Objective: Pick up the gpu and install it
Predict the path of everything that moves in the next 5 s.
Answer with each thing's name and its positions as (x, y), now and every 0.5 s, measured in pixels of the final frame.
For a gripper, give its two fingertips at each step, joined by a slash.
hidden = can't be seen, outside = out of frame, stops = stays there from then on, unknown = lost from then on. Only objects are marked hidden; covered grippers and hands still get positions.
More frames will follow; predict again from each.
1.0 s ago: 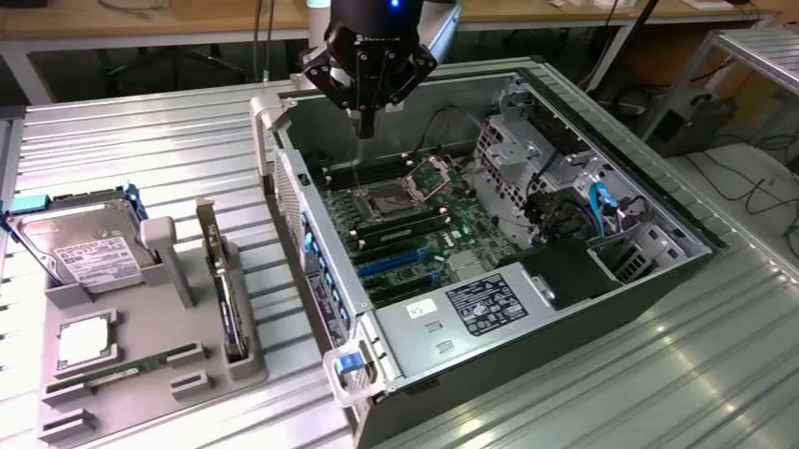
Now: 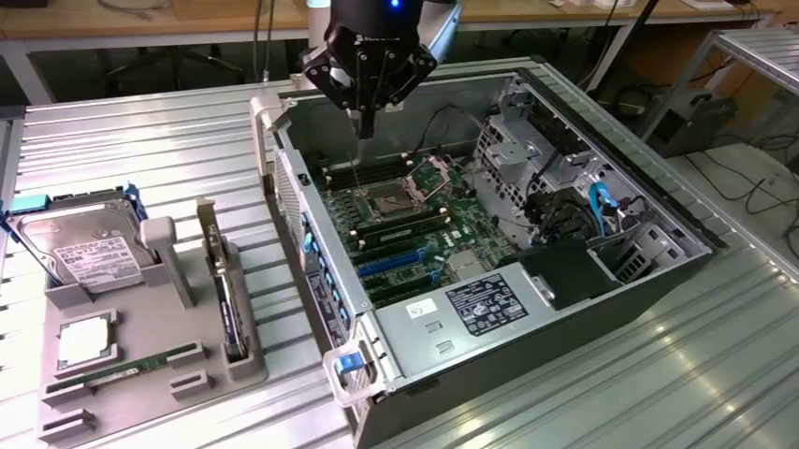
black two-finger gripper: (362, 136)/(370, 136) (344, 144)/(352, 144) (327, 152)/(335, 151) (309, 160)/(318, 159) (292, 168)/(300, 167) (272, 177)/(281, 176) (250, 188)/(260, 187) (229, 199)/(239, 198) (212, 208)/(222, 207) (202, 215)/(212, 214) (192, 222)/(202, 221)

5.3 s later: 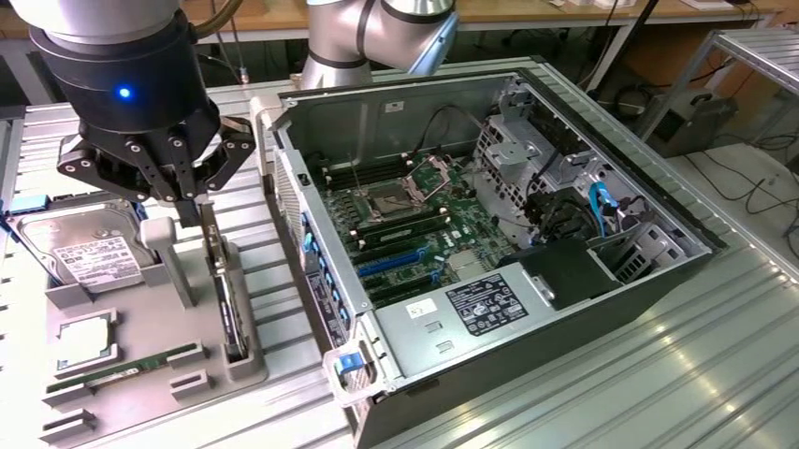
black two-finger gripper: (186, 226)/(196, 224) (181, 229)/(203, 225) (175, 233)/(210, 225) (172, 237)/(217, 227) (179, 249)/(223, 239) (185, 258)/(228, 248) (188, 263)/(231, 254) (192, 270)/(233, 261) (194, 276)/(235, 266) (197, 281)/(237, 271) (199, 286)/(238, 276)

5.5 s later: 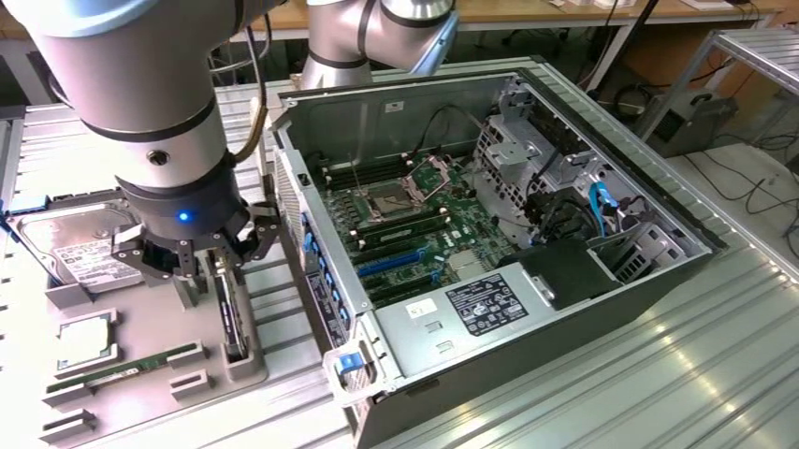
black two-finger gripper: (202, 292)/(241, 282) (204, 298)/(242, 288) (206, 303)/(243, 293) (207, 308)/(243, 298) (206, 307)/(242, 297) (207, 305)/(239, 297) (213, 304)/(234, 299) (215, 304)/(233, 299) (216, 304)/(233, 299) (215, 302)/(233, 297) (213, 296)/(231, 291)

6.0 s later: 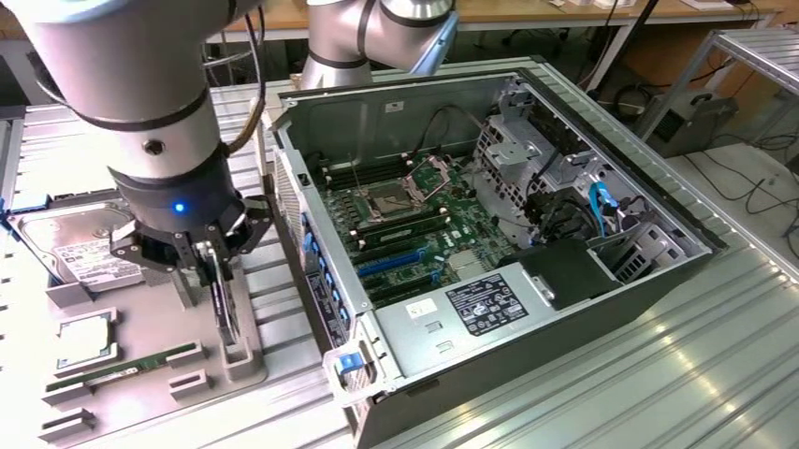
graphics card: (218, 278) (214, 265) (209, 251) (212, 236) (228, 217) (243, 198) (258, 180) (299, 172) (336, 167) (370, 163) (395, 161)
black two-finger gripper: (208, 284)/(227, 279) (203, 269)/(223, 263) (197, 253)/(220, 247) (199, 235)/(223, 229) (213, 215)/(238, 209) (227, 196)/(253, 189) (241, 176)/(268, 170) (283, 167)/(309, 162) (321, 160)/(345, 155) (357, 153)/(378, 148) (383, 152)/(403, 146)

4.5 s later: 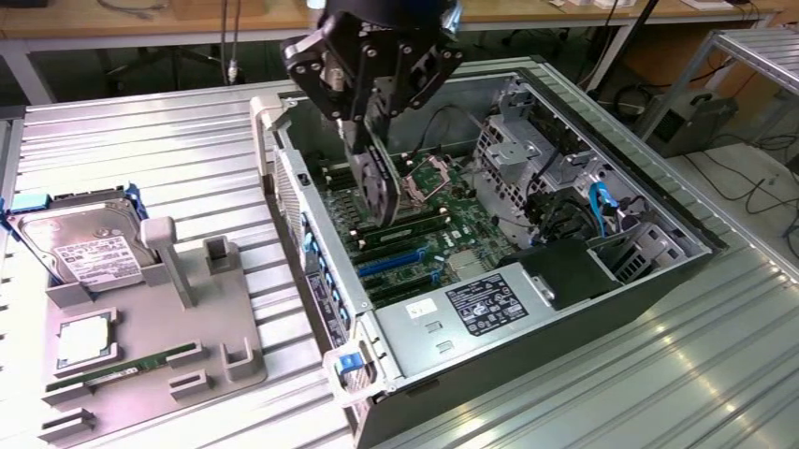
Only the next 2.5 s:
graphics card: (370, 163) (395, 161) (421, 159) (436, 158) (448, 158) (461, 158)
black two-finger gripper: (357, 153)/(378, 148) (383, 152)/(403, 146) (409, 150)/(428, 144) (425, 150)/(443, 144) (437, 150)/(455, 144) (449, 151)/(467, 145)

